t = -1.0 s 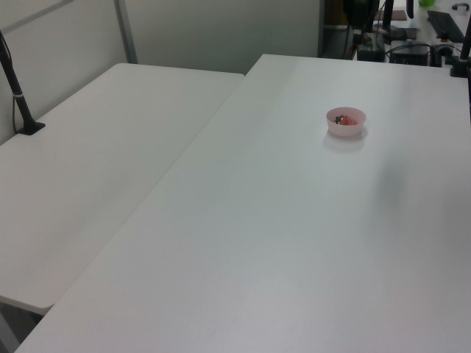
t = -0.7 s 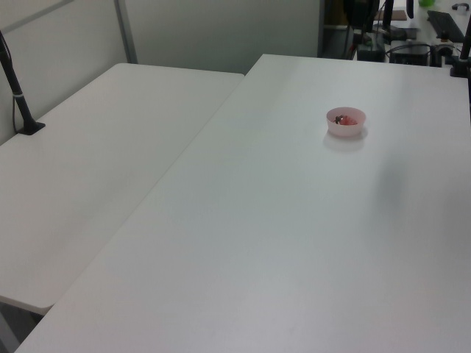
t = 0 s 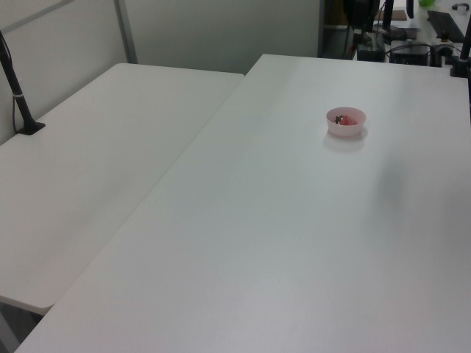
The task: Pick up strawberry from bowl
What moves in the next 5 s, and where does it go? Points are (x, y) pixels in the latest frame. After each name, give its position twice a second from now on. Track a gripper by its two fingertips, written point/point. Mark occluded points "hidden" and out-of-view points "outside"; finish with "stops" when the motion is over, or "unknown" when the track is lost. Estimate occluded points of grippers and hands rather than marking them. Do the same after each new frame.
red strawberry: (347, 122) (347, 122) (347, 122) (347, 122) (347, 122) (347, 122) (345, 120) (342, 112) (340, 104) (337, 101) (334, 103)
gripper: (368, 33)/(358, 43) (372, 34)/(372, 47) (363, 75)/(361, 90) (352, 111)/(342, 119) (347, 117)/(337, 124) (349, 121)/(339, 129) (348, 124)/(342, 130) (339, 99)/(334, 105) (339, 95)/(336, 102) (338, 94)/(333, 105) (344, 59)/(334, 72)

